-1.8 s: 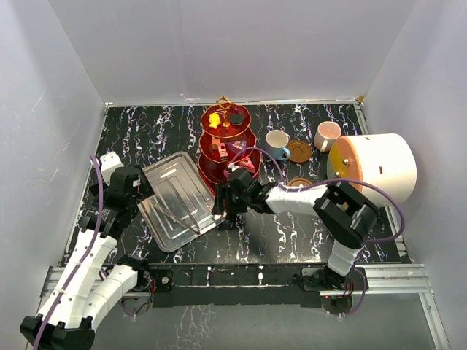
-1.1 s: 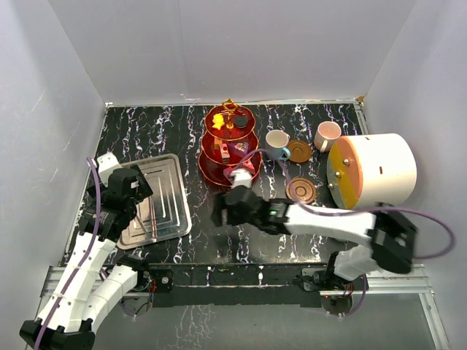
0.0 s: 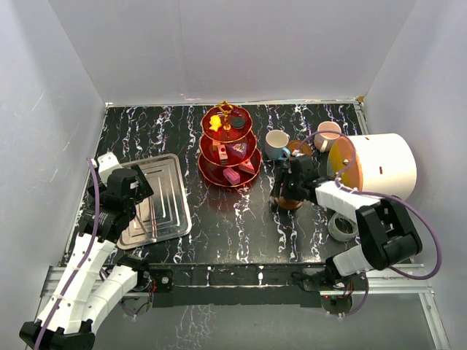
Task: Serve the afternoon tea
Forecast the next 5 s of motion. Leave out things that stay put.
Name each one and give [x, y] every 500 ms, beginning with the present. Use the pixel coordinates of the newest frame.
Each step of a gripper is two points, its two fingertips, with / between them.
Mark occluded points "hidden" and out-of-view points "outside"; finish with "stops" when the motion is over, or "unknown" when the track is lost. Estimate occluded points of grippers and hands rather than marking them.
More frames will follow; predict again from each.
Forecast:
brown wooden coaster: [289, 197] [242, 216] [214, 228] stops
brown wooden coaster: [298, 151] [298, 151] [298, 151] [298, 151] [298, 151] [299, 151] [294, 176] [275, 205] [262, 219] stops
robot's right gripper: [272, 195]/[285, 197] [216, 228]/[229, 227] [207, 218]/[222, 215] [290, 167]/[302, 171] [297, 142]/[302, 143] [298, 150]/[301, 151] [296, 175]/[299, 176] [264, 210]/[269, 211] [254, 218]/[263, 218] [278, 158]/[301, 160] [276, 159]/[295, 155]

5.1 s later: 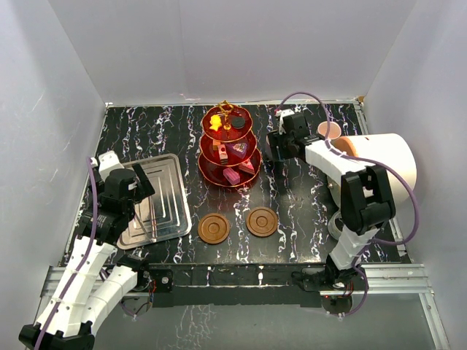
blue cup: [277, 146] [279, 153] [275, 165] [235, 201] [212, 220] stops
robot's right gripper: [274, 156]/[291, 151] [277, 156]/[280, 155] [277, 180]/[281, 179] [233, 232]/[237, 229] [218, 232]/[222, 230] [213, 224]/[230, 215] [285, 155]/[306, 159] [294, 138]/[316, 144] [300, 131]/[318, 138] [311, 137]/[327, 144] [315, 139]/[331, 146]

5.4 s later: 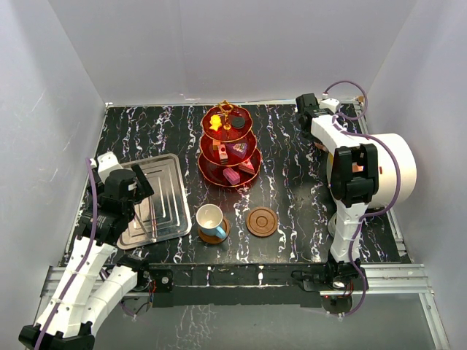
pink cup: [327, 136] [327, 136] [326, 136] [324, 135] [311, 151] [292, 176] [279, 195] [271, 209] [266, 217] stops
robot's left gripper: [115, 195]/[143, 182] [115, 195]/[143, 183] [115, 195]/[143, 183] [115, 195]/[143, 182] [115, 195]/[143, 182] [115, 195]/[143, 182] [115, 195]/[143, 182] [115, 195]/[143, 182] [115, 195]/[143, 182] [115, 195]/[142, 182] [114, 178]/[143, 166]
robot's right gripper: [314, 138]/[332, 145] [306, 118]/[324, 122] [308, 123]/[322, 126] [312, 129]/[315, 130] [304, 142]/[306, 142] [279, 162]/[282, 162] [261, 205]/[264, 205] [255, 211]/[258, 211] [246, 212]/[262, 212] [242, 197]/[266, 196] [299, 129]/[329, 138]

